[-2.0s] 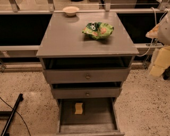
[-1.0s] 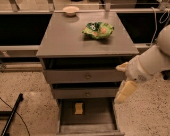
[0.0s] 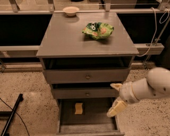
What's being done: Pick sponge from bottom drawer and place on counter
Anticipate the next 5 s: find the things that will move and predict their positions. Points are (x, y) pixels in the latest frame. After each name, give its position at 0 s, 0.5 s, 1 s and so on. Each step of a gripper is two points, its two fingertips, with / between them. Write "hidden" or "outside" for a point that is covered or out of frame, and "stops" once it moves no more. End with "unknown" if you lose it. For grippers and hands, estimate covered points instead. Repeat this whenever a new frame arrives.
robot gripper: (110, 85)/(108, 116) (116, 85)/(113, 117) (109, 90)/(106, 120) (101, 94)/(97, 121) (101, 93)/(96, 120) (101, 92)/(96, 116) (100, 97)/(96, 118) (99, 100)/(95, 121) (98, 103)/(93, 124) (95, 103)/(88, 122) (91, 104)/(83, 121)

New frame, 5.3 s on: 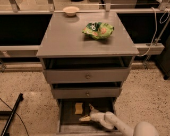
yellow sponge: (79, 108) (79, 108) (78, 108) (79, 108) (82, 108) (84, 110) (85, 107) (90, 98) (96, 88) (96, 86) (97, 77)
robot gripper: (89, 104)/(80, 120) (87, 105)/(79, 117) (84, 106)/(78, 115) (83, 106)/(79, 113) (86, 106)/(83, 114) (87, 106)/(86, 116) (88, 102)/(89, 113) (93, 93)/(94, 104) (99, 83)/(101, 93) (99, 80)/(102, 91) (100, 71)/(103, 83)

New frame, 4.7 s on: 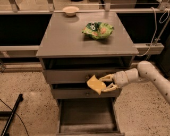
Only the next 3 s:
yellow sponge: (96, 85) (97, 73) (101, 56) (109, 47) (118, 40) stops
robot gripper: (99, 79)/(102, 91) (100, 67)/(103, 79) (104, 50)/(107, 63) (113, 41)/(113, 53) (122, 37)/(121, 47) (121, 38)/(119, 47) (121, 38)/(118, 47)

